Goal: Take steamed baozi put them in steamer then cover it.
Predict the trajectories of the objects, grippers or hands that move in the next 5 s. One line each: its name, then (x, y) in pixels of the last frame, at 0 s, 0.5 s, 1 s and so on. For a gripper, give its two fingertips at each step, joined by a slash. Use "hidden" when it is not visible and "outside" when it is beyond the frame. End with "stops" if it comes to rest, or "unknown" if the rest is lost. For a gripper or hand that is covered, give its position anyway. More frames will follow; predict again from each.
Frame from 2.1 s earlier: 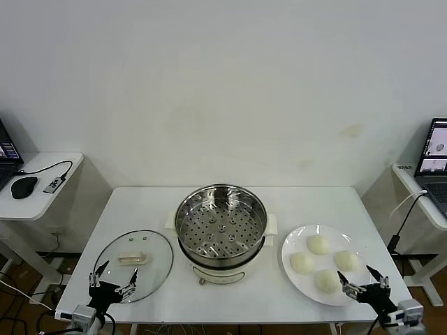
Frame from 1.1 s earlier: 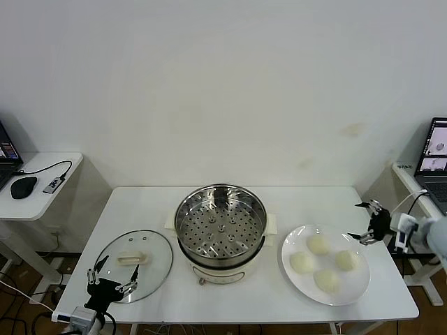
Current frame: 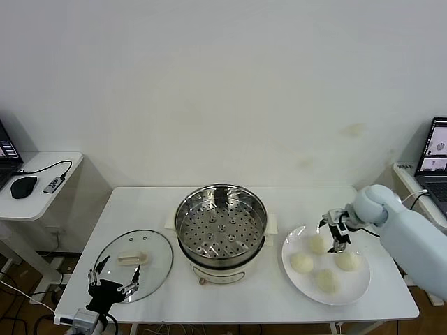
white baozi: (318, 244) (318, 244) (318, 244) (318, 242) (317, 221) (282, 185) (244, 182) (235, 195) (227, 200) (221, 204) (221, 207)
robot's left gripper: (110, 258)/(140, 267) (112, 259)/(142, 268) (114, 261)/(143, 270) (116, 262)/(145, 271) (117, 260)/(147, 270) (113, 259)/(143, 267) (108, 260)/(140, 268) (106, 262)/(137, 269) (105, 264)/(136, 271) (106, 266)/(137, 272) (109, 267)/(140, 274)
robot's right gripper: (321, 232)/(329, 256) (320, 235)/(326, 258) (318, 234)/(324, 257) (319, 235)/(322, 253) (317, 205)/(321, 223) (269, 172)/(276, 189) (234, 183)/(252, 195) (226, 196)/(246, 201) (217, 201)/(236, 205) (213, 205)/(231, 208) (210, 197)/(234, 205)

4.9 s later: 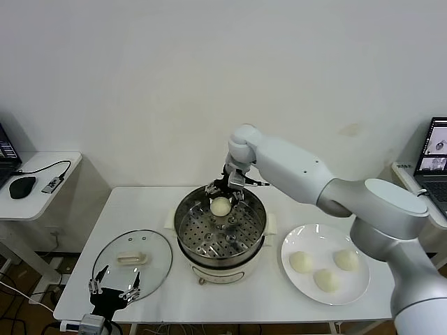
white baozi: (301, 262) (301, 262) (301, 262) (301, 262) (301, 262) (301, 262) (301, 262) (301, 262) (302, 261) (306, 251) (283, 231)
robot's left gripper: (109, 267)/(139, 274) (110, 267)/(141, 274) (113, 267)/(144, 274) (117, 266)/(147, 273) (117, 265)/(147, 272) (117, 267)/(148, 274) (118, 267)/(148, 274) (117, 267)/(147, 274) (116, 267)/(146, 273) (117, 264)/(147, 271) (113, 259)/(144, 266)
robot's right gripper: (210, 201)/(234, 207) (232, 173)/(254, 191) (300, 187)/(311, 213) (315, 230)/(319, 256) (313, 250)/(316, 275) (309, 254)/(310, 278) (304, 252)/(305, 277) (303, 254)/(304, 277) (304, 256)/(305, 273) (310, 246)/(310, 263) (299, 208)/(299, 225)

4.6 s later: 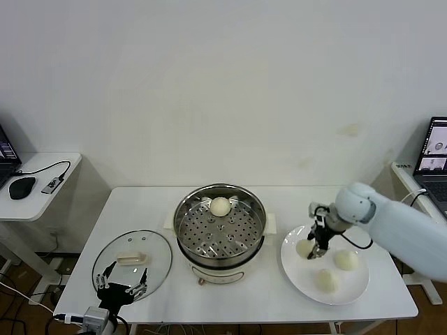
white baozi: (307, 248) (277, 226) (247, 204) (221, 201) (204, 212) (197, 221) (195, 224) stops
robot's left gripper: (117, 264)/(147, 270) (113, 258)/(144, 265) (110, 254)/(142, 261) (109, 253)/(142, 259) (112, 252)/(145, 258) (113, 252)/(146, 258) (115, 252)/(148, 259) (115, 254)/(147, 260) (118, 257)/(150, 264) (121, 261)/(152, 268) (122, 264)/(153, 271)
robot's right gripper: (310, 240)/(310, 257) (293, 202)/(294, 218) (251, 189)/(253, 206) (221, 196)/(223, 212) (203, 209)/(205, 224) (198, 217)/(199, 232) (198, 211)/(200, 234) (228, 191)/(231, 216) (292, 204)/(297, 229) (323, 239)/(329, 265) (329, 257)/(334, 284)

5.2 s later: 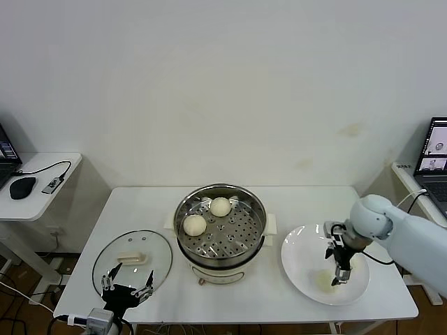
white baozi: (327, 281) (327, 281) (329, 275) (331, 269) (326, 255) (291, 211) (254, 202) (226, 221) (217, 238) (216, 246) (215, 245)
robot's left gripper: (122, 265)/(153, 272) (123, 266)/(153, 273) (125, 268)/(154, 275) (125, 268)/(155, 275) (122, 266)/(152, 272) (117, 265)/(148, 271) (112, 265)/(143, 270) (109, 263)/(141, 268) (108, 261)/(140, 265) stops
robot's right gripper: (329, 262)/(334, 288) (327, 266)/(331, 292) (327, 270)/(332, 296) (331, 273)/(333, 290) (333, 250)/(336, 265) (292, 198)/(299, 212) (244, 197)/(259, 206) (217, 222)/(235, 224) (210, 242)/(227, 241) (207, 248)/(227, 246) (209, 224)/(238, 228)

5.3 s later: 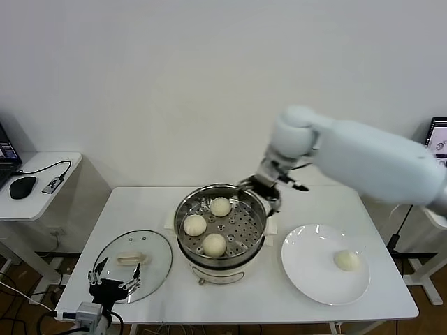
white baozi: (346, 260) (346, 260) (346, 260) (346, 260) (346, 260) (346, 260) (346, 260) (348, 258) (336, 233) (295, 209) (259, 204)
robot's left gripper: (108, 259)/(139, 265) (105, 260)/(137, 265) (108, 265)/(139, 269) (109, 266)/(140, 271) (111, 268)/(142, 273) (114, 268)/(144, 273) (115, 269)/(145, 274) (117, 268)/(147, 273) (119, 263)/(148, 269) (115, 258)/(145, 264) (111, 254)/(142, 261)
robot's right gripper: (243, 203)/(268, 221) (313, 201)/(324, 227) (336, 227)/(342, 252) (344, 243)/(350, 267) (343, 247)/(349, 271) (344, 250)/(351, 274) (345, 251)/(352, 274) (347, 254)/(351, 269) (340, 232)/(344, 247) (297, 202)/(300, 218) (257, 198)/(260, 213)

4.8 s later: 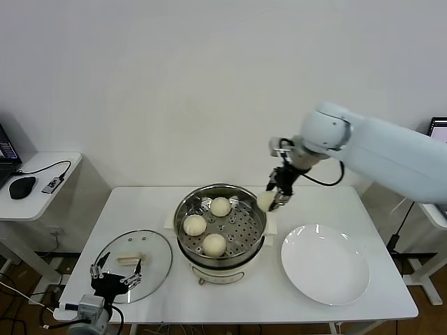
white baozi: (267, 200) (247, 211) (243, 218) (245, 223) stops
robot's left gripper: (111, 254)/(142, 261) (111, 254)/(142, 260) (114, 254)/(144, 261) (113, 255)/(144, 261) (110, 256)/(141, 261) (110, 257)/(141, 261) (108, 256)/(138, 260) (100, 246)/(126, 258) (112, 249)/(123, 265) (113, 246)/(120, 262) (118, 241)/(125, 258)
robot's right gripper: (271, 197)/(274, 213) (245, 205)/(248, 220) (245, 214)/(247, 229) (246, 210)/(250, 232) (263, 188)/(262, 213) (300, 160)/(284, 183) (342, 180)/(315, 188) (375, 226)/(347, 224) (388, 246)/(359, 240) (393, 252)/(363, 246) (397, 254)/(367, 248)

